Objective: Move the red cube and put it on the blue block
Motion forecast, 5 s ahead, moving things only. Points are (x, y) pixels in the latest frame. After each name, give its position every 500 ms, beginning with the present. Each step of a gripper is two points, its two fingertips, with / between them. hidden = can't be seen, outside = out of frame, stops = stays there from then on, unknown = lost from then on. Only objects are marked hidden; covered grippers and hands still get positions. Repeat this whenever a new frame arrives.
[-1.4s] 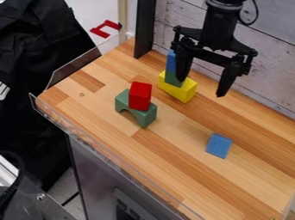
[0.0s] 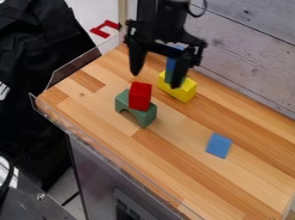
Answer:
red cube: (140, 96) (140, 96) (140, 96) (140, 96) (140, 96) (143, 94) (159, 64) (190, 26) (186, 35) (182, 40) (182, 41)
black robot gripper: (135, 75)/(175, 88) (119, 82)/(160, 90) (119, 89)/(160, 96) (120, 93)/(159, 99) (123, 96)/(157, 102) (128, 96)/(154, 100) (145, 65)/(171, 71) (174, 28)/(200, 36) (171, 36)/(196, 44) (165, 42)/(190, 49) (162, 43)/(192, 53)

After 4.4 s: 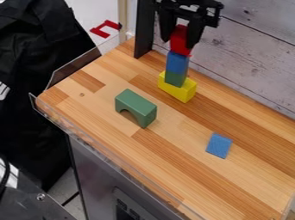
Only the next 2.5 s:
black robot gripper: (165, 41)/(190, 48) (163, 43)/(192, 52) (160, 45)/(194, 56) (162, 46)/(197, 57) (170, 52)/(207, 66) (177, 57)/(215, 73)

